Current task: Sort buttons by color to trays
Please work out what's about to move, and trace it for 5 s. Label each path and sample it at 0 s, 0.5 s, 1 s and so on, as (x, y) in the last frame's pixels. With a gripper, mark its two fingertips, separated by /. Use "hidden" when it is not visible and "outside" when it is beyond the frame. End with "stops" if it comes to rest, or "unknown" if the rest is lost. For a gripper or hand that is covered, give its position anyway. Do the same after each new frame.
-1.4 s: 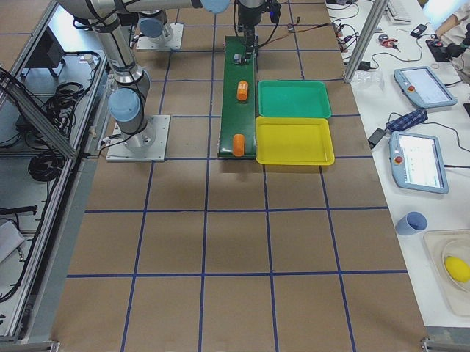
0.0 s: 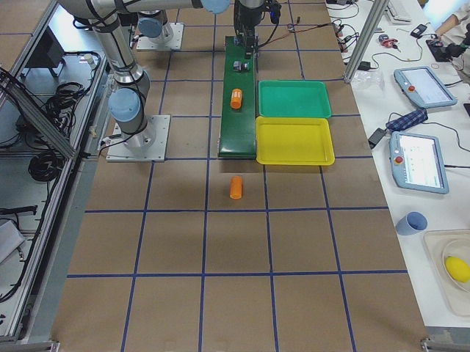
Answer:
orange cylinder with white print: (236, 98) (237, 102) (238, 105) (239, 108) (239, 111) (239, 115) (239, 118) (239, 122) (239, 125) (239, 129) (239, 133)
green push button: (241, 67) (241, 69) (241, 71) (241, 74) (241, 77) (241, 80) (241, 83) (241, 86) (241, 89) (241, 92) (241, 96)
yellow push button: (242, 40) (242, 43) (242, 45) (242, 48) (241, 50) (241, 53) (241, 56) (241, 58) (241, 61) hidden hidden
robot's left gripper: (237, 31)/(239, 38) (244, 17)/(247, 24) (247, 2)/(249, 9) (246, 8)/(247, 14) (246, 17)/(247, 23) (245, 23)/(247, 29) (245, 28)/(246, 31) (250, 20)/(251, 23) (249, 21)/(251, 25) (244, 31)/(245, 34) (242, 34)/(242, 38)
robot's right gripper: (247, 44)/(248, 58) (246, 43)/(248, 58) (246, 43)/(248, 58) (247, 43)/(248, 59) (246, 43)/(248, 58) (246, 44)/(247, 59) (246, 47)/(248, 62) (250, 64)/(252, 80) (249, 79)/(249, 95) (244, 84)/(245, 100) (246, 84)/(246, 101)

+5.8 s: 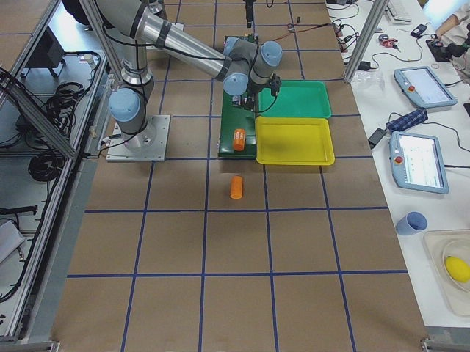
orange cylinder with white print: (239, 139) (239, 144) (239, 148) (235, 166) (229, 172) (222, 172) (216, 172) stops
green push button: (241, 100) (241, 103) (240, 105) (250, 100) (262, 100) (274, 103) (284, 106) stops
yellow push button: hidden hidden hidden (240, 81) (240, 83) (240, 86) (240, 89) (240, 91) (240, 95) (240, 98) (240, 101)
yellow push button: hidden hidden hidden hidden hidden hidden (254, 31) (253, 17) (248, 24) (242, 31) (241, 36)
robot's left gripper: (248, 19)/(249, 27) (252, 7)/(254, 15) (253, 16)/(256, 23) (252, 25)/(255, 32) (251, 30)/(254, 37) (252, 36)/(254, 41) (254, 32)/(256, 35) (253, 18)/(254, 21) (244, 28)/(244, 31) (242, 32)/(242, 35) (242, 34)/(241, 37)
robot's right gripper: (248, 92)/(246, 109) (246, 95)/(243, 111) (241, 102)/(239, 110) (246, 100)/(245, 107) (275, 94)/(275, 101) (285, 99)/(284, 106) (286, 96)/(285, 110) (267, 91)/(266, 105) (249, 90)/(248, 105) (245, 89)/(244, 105) (240, 92)/(238, 107)

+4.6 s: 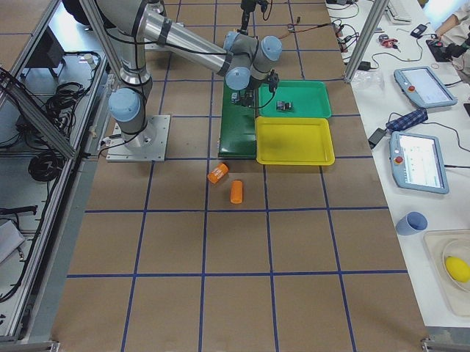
yellow push button: (240, 98) (240, 101) (245, 104) (254, 105) (264, 119) (274, 138) (280, 149) stops
green push button: hidden hidden hidden hidden hidden hidden (240, 81) hidden hidden hidden (239, 95)
yellow push button: (242, 32) (241, 36) (240, 39) (240, 41) (239, 44) (239, 46) (239, 48) hidden hidden hidden hidden
robot's left gripper: (242, 32)/(242, 35) (242, 34)/(241, 37) (245, 23)/(245, 30) outside outside outside stops
robot's right gripper: (245, 90)/(243, 105) (240, 92)/(238, 108) (237, 100)/(236, 111) (245, 104)/(245, 111) (271, 115)/(271, 123) (276, 138)/(277, 146) (278, 132)/(280, 148) (259, 110)/(260, 128) (245, 98)/(244, 115) stops

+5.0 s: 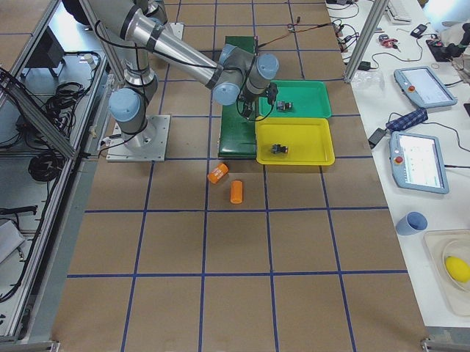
green push button: (239, 95) (239, 99) (239, 102) (239, 106) (239, 109) (239, 112) (243, 112) (255, 104) (272, 92) (278, 93) (278, 96)
robot's right gripper: (245, 97)/(243, 114) (245, 96)/(243, 114) (244, 97)/(242, 115) (244, 98)/(242, 115) (242, 102)/(240, 118) (242, 105)/(240, 120) (242, 113)/(241, 121) (263, 104)/(263, 111) (280, 88)/(280, 94) (281, 87)/(282, 98) (272, 93)/(273, 108)

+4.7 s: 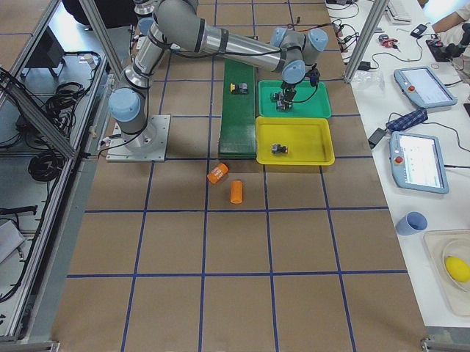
yellow push button: (239, 88) (239, 92) (239, 95) (239, 98) (239, 102) (239, 105) (239, 108) (239, 112) (240, 115) (241, 118) (256, 122)
robot's right gripper: (282, 89)/(283, 103) (263, 98)/(263, 113) (248, 98)/(247, 114) (247, 104)/(246, 121) (244, 103)/(242, 120) (244, 103)/(242, 120) (244, 103)/(242, 120) (244, 103)/(241, 120) (243, 105)/(241, 121) (245, 112)/(244, 120) (260, 110)/(260, 117)

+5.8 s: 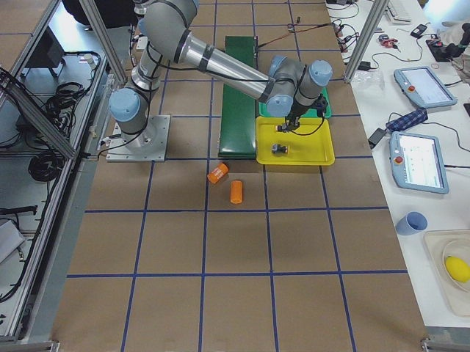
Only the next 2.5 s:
robot's right gripper: (288, 120)/(288, 129) (287, 103)/(286, 120) (250, 67)/(250, 82) (245, 42)/(245, 57) (257, 42)/(258, 57) (259, 47)/(260, 62)

